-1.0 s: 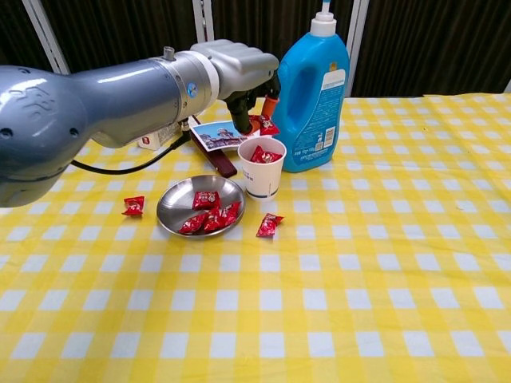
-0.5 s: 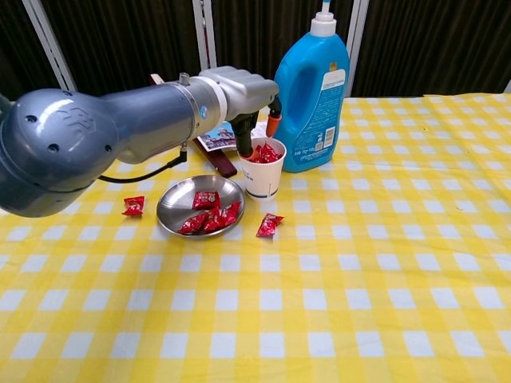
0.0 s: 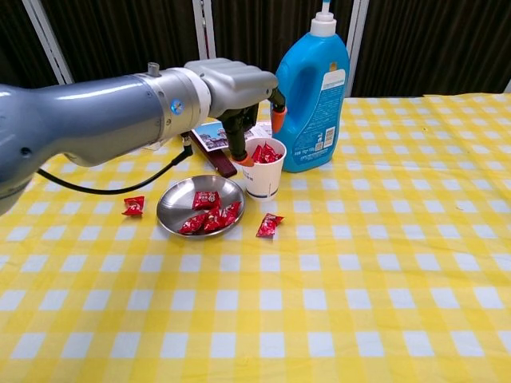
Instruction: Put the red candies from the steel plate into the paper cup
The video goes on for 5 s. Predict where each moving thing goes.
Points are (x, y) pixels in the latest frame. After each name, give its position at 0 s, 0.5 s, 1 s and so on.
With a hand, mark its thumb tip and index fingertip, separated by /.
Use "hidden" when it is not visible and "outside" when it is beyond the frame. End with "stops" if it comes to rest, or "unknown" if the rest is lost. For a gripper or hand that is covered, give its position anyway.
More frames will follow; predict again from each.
red wrapped candy: (269, 225) (269, 225) (269, 225) (269, 227) (270, 221) (271, 159) (252, 146) (249, 157) (250, 152) stops
five-fingered robot hand: (252, 164)/(276, 131) (224, 219)/(260, 187) (243, 230)/(270, 205) (253, 237)/(275, 215) (261, 225)/(273, 211) (262, 165)/(274, 150) (243, 149)/(255, 131) (231, 155)/(253, 122) (177, 143)/(199, 107) (108, 187)/(127, 157) (111, 209)/(129, 181)

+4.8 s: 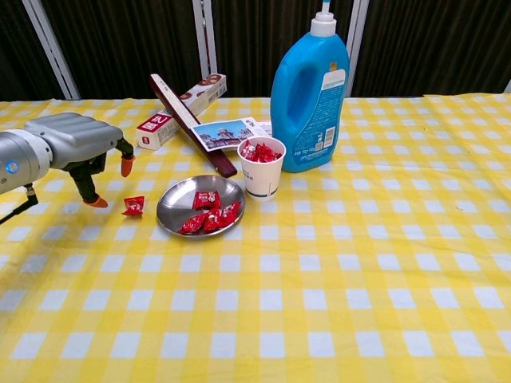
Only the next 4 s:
red wrapped candy: (133, 206) (133, 206) (132, 207) (134, 191) (155, 132) (230, 127) (250, 149) stops
five-fingered robot hand: (107, 205)/(125, 176) (117, 215)/(134, 189) (128, 218)/(144, 199) (132, 200)/(139, 185) (152, 143)/(161, 125) (228, 138)/(236, 120) (236, 157)/(250, 127) (183, 141)/(199, 100) (74, 96)/(71, 47)

